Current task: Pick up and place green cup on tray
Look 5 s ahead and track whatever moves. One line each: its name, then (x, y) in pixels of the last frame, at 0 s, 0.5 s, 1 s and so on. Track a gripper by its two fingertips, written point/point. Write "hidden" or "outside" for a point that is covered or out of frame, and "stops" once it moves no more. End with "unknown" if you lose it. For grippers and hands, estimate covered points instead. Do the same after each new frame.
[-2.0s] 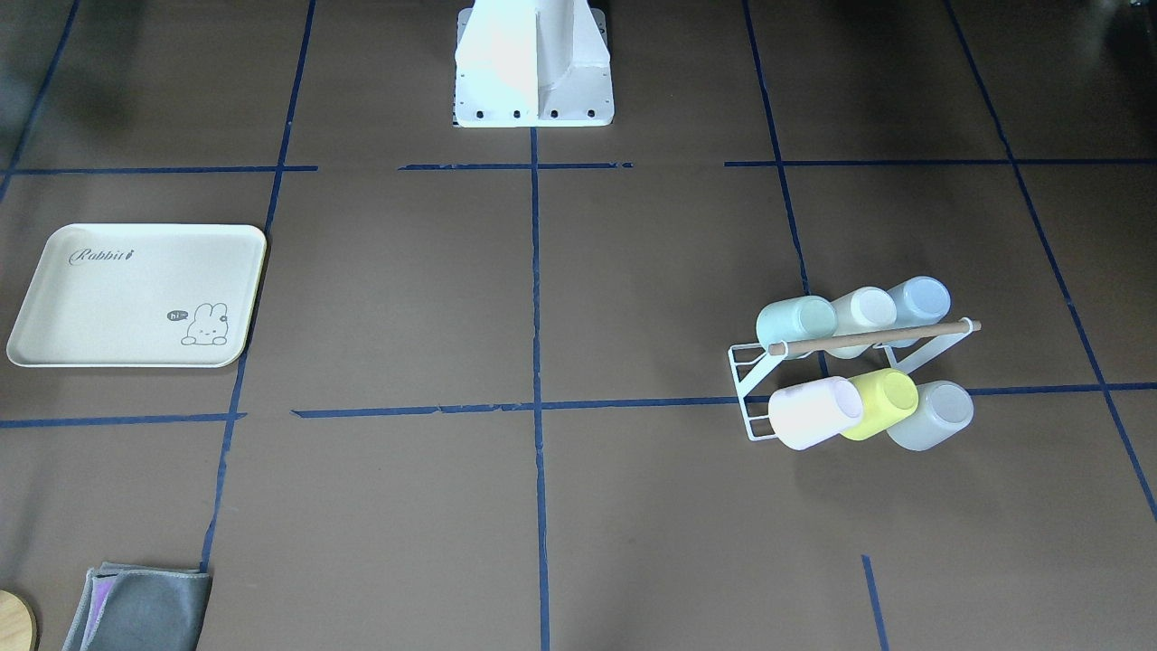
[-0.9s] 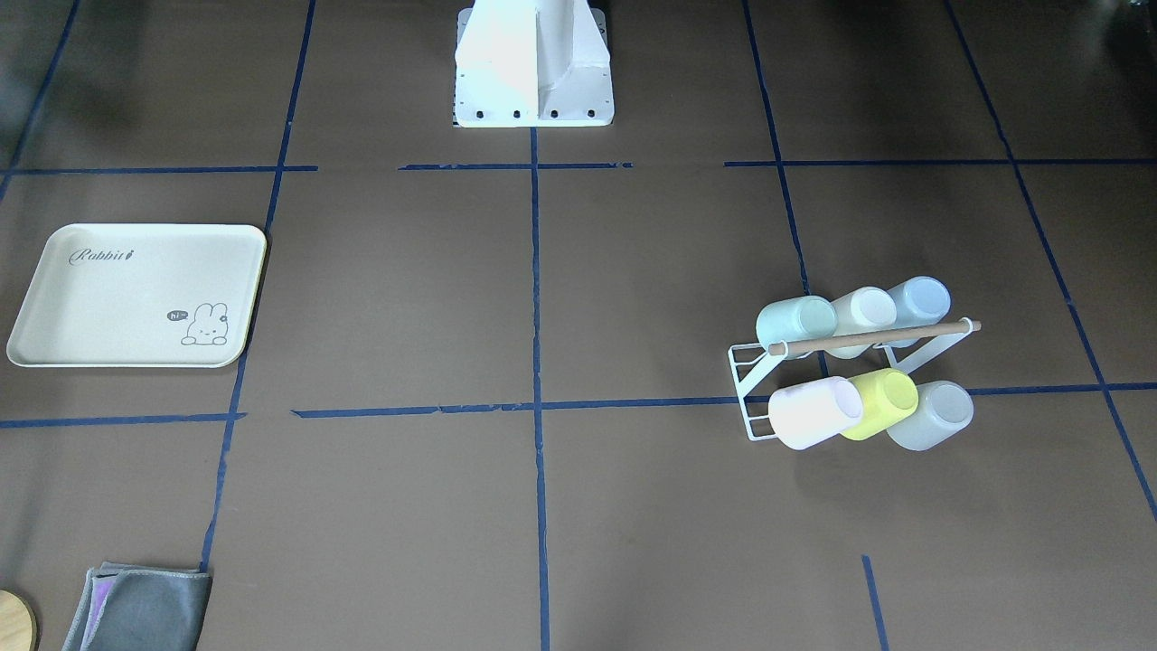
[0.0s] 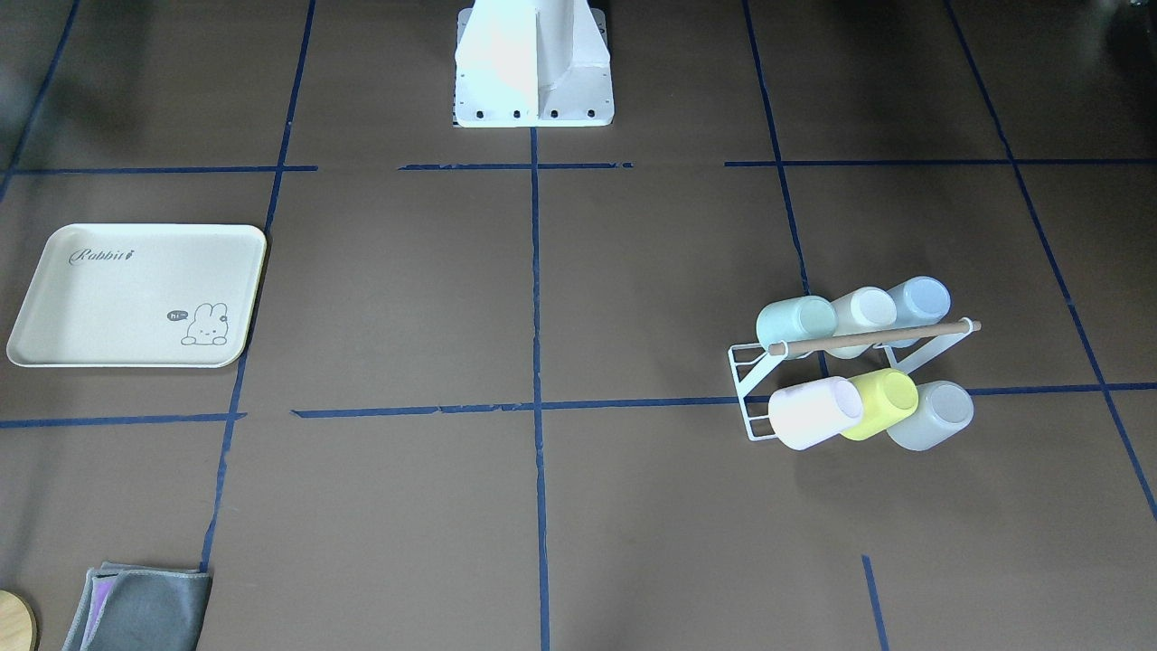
white rabbit tray: (141, 295) (141, 295) (141, 295) (141, 295) (141, 295) (141, 295) (138, 295) (133, 295) (138, 296) (151, 295) (174, 291)
robot's right gripper: outside outside outside (35, 279)/outside (58, 278)/outside (63, 277)/(6, 278) (56, 280)/(18, 280) (46, 282)/(34, 282) (45, 283)/(39, 283) (49, 284)/(44, 284) (60, 273)/(57, 273)

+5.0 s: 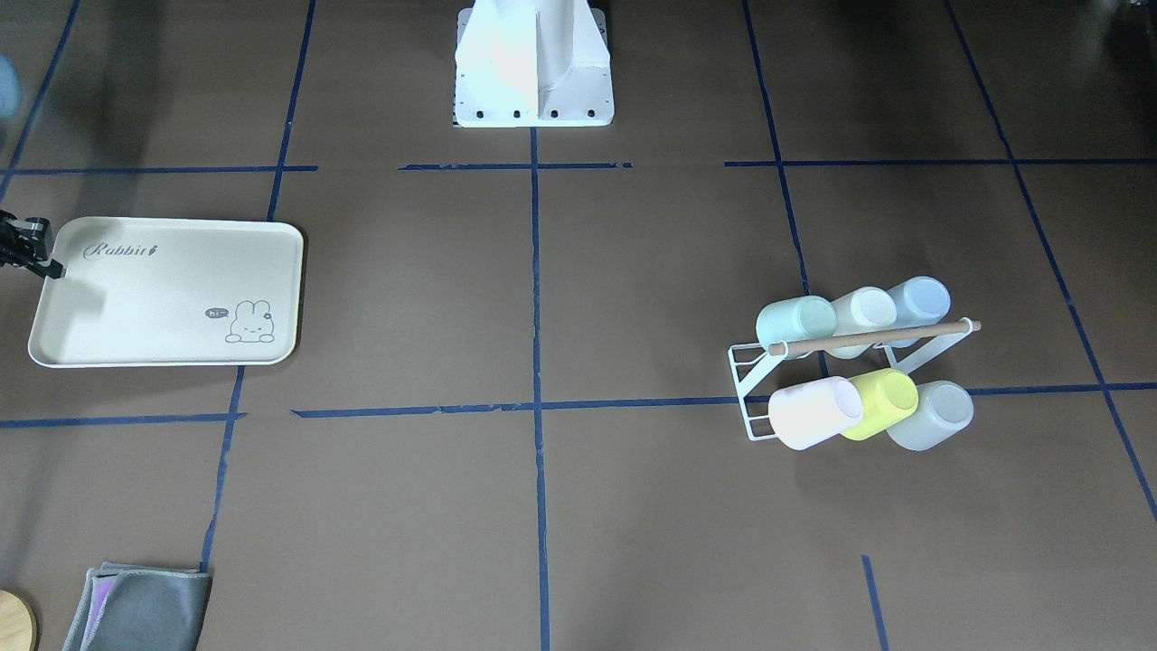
white rabbit tray: (170, 291) (224, 294) (279, 297) (440, 305) (515, 285) (532, 281) stops
robot's left gripper: outside outside outside outside outside outside outside outside outside/(1132, 186) (1147, 207)/(1052, 168) (1089, 177)/(997, 150)
robot's right gripper: (60, 274)/(56, 275) (83, 266)/(80, 267) (160, 274)/(157, 275) (328, 280)/(324, 280) (421, 261)/(418, 262) (435, 258)/(430, 259) (456, 253)/(420, 261) (445, 251)/(389, 260) (408, 266)/(346, 265) (323, 295)/(253, 292) (231, 303)/(151, 302)

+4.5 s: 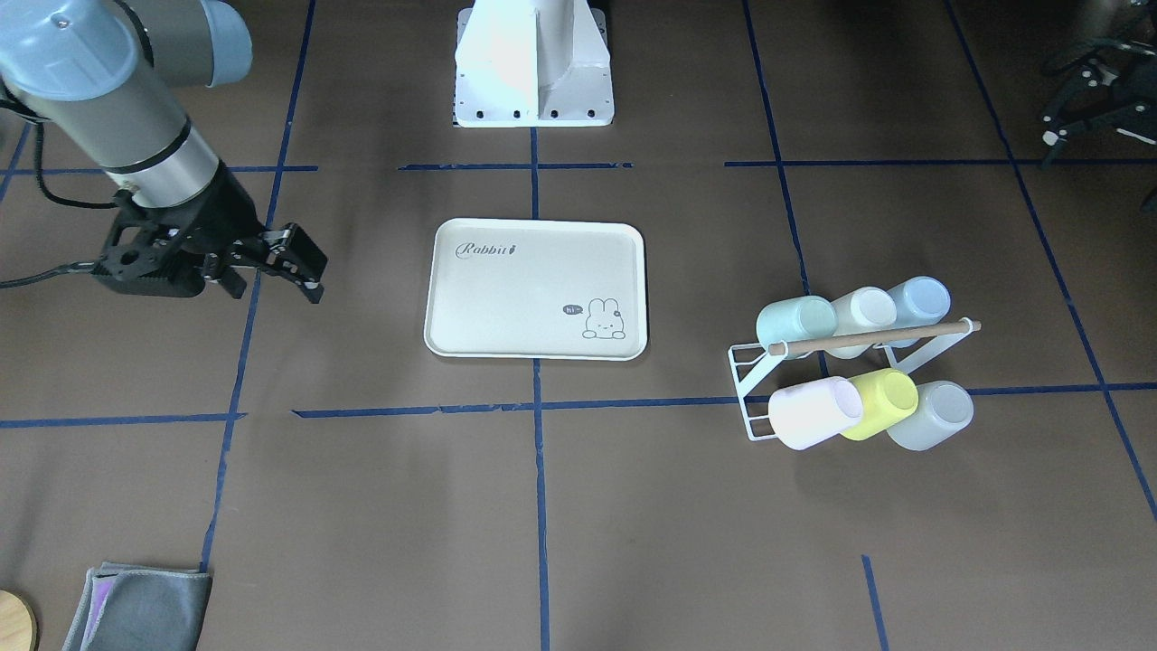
robot's left gripper: (1142, 205)/(1047, 167) (1085, 176)/(994, 149) (1050, 176)/(994, 152) (952, 191)/(964, 159) (858, 218)/(904, 181) (806, 249)/(857, 210) (777, 267)/(829, 228) (756, 288)/(806, 250) (747, 316)/(796, 280) (767, 332)/(815, 293) (773, 341)/(820, 302)
robot's right gripper: (317, 297)/(246, 293) (227, 303)/(146, 302) (208, 303)/(126, 302) stops

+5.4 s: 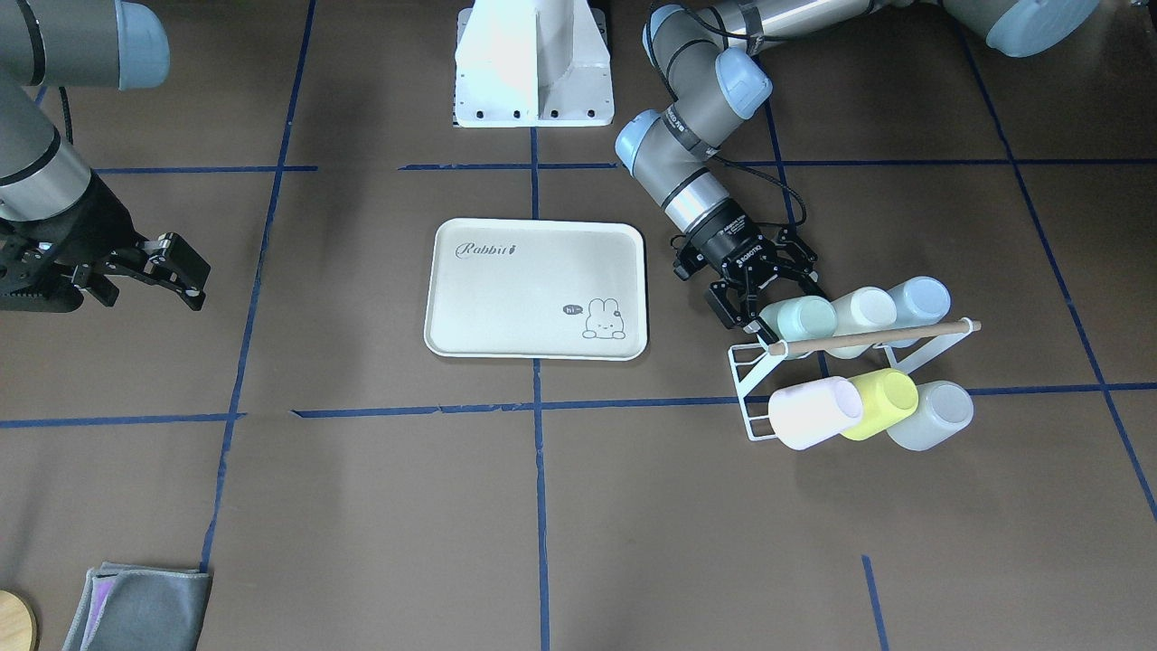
mint green cup: (795, 324) (797, 323) (799, 322) (805, 320) (812, 316) (816, 312) (818, 309) (825, 299) (837, 281) (840, 236) (842, 192)
robot's left gripper: (777, 344)/(822, 306) (781, 350)/(825, 312) (787, 353)/(828, 318) (795, 353)/(828, 324) (801, 347)/(834, 319) (806, 345)/(839, 316) (805, 340)/(840, 312) (811, 331)/(845, 304) (825, 311)/(860, 285) (855, 272)/(888, 250) (853, 205)/(860, 198)

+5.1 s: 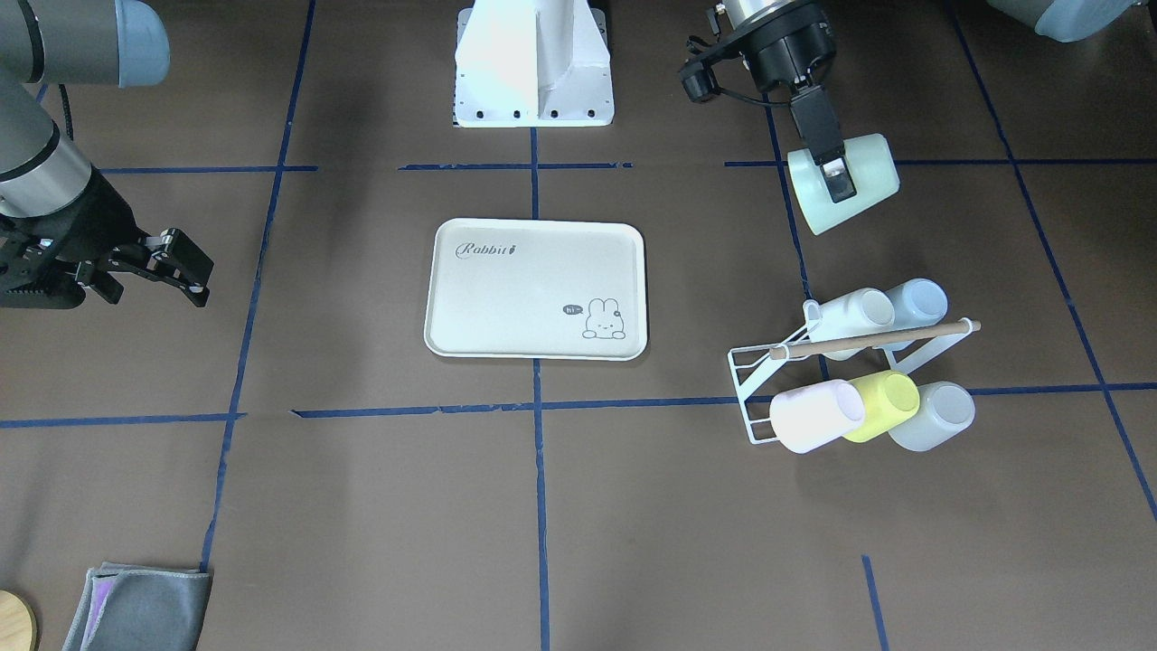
mint green cup: (842, 183) (757, 187) (672, 191) (620, 218) (582, 253) (568, 256) (554, 260) (542, 263) (539, 270) (535, 276) (533, 280)
robot's left gripper: (846, 200)/(844, 194) (776, 194)/(747, 186) (688, 209)/(649, 195) (604, 257)/(565, 231) (589, 283)/(555, 252) (569, 285)/(535, 253) (554, 288)/(521, 257) (550, 289)/(517, 258) (551, 292)/(516, 259) (554, 293)/(513, 256) (553, 292)/(506, 250)

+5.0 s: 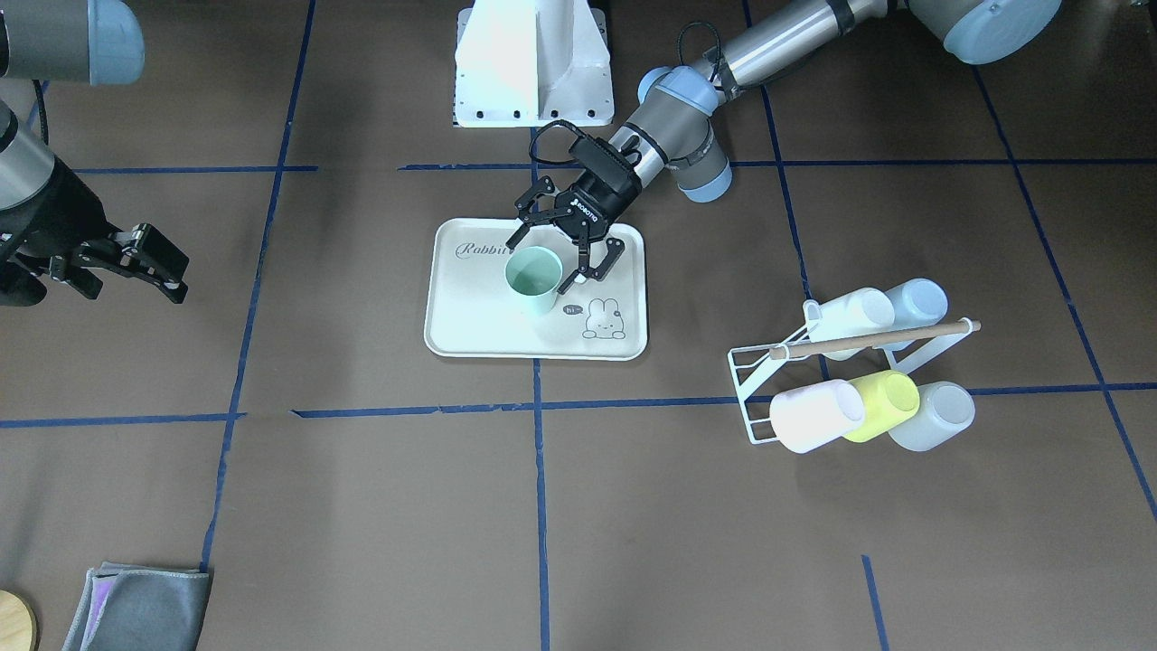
robot's left gripper: (553, 292)/(507, 250) (534, 267)/(483, 223) (541, 241)/(480, 193) (713, 289)/(637, 236) (1114, 305)/(1019, 256) outside outside outside outside outside outside
robot's right gripper: (182, 296)/(102, 293) (181, 294)/(101, 291) (172, 294)/(92, 291) (134, 296)/(53, 292) (31, 302)/outside outside outside outside outside outside outside

